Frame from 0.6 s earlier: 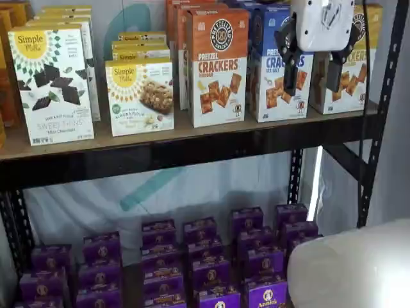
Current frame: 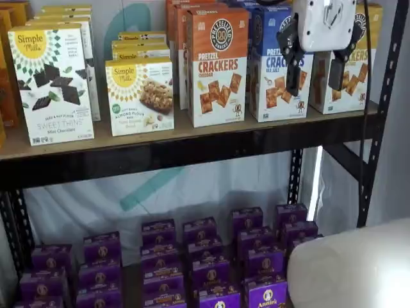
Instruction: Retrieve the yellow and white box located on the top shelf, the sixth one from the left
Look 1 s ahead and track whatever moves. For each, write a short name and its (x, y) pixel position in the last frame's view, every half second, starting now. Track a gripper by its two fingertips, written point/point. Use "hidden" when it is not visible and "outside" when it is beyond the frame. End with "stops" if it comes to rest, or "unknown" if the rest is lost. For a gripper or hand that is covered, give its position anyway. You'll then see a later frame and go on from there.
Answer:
white gripper with black fingers: (293, 94)/(335, 89) (308, 88)/(348, 80) (323, 86)/(361, 78)

